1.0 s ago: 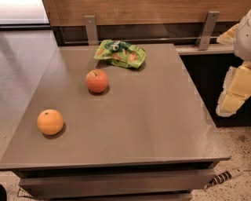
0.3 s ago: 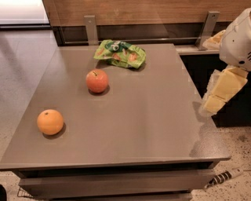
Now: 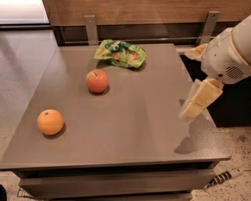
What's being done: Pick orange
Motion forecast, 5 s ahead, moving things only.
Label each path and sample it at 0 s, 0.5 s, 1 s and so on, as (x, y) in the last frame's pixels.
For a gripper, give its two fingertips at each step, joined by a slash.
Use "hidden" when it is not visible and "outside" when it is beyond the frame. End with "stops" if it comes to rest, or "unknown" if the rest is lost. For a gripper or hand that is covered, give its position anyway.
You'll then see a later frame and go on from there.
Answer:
orange: (50, 122) (50, 122) (50, 122) (50, 122) (50, 122) (50, 122) (50, 122) (50, 122) (50, 122) (48, 124) (43, 128)
robot gripper: (183, 118)/(186, 54) (145, 125)/(152, 65) (120, 130)/(129, 70) (107, 132)/(116, 72) (101, 133)/(110, 75) (84, 136)/(91, 79) (66, 144)/(73, 88) (55, 154)/(61, 95) (42, 161)/(46, 101) (36, 152)/(41, 108) (32, 142)/(35, 118)

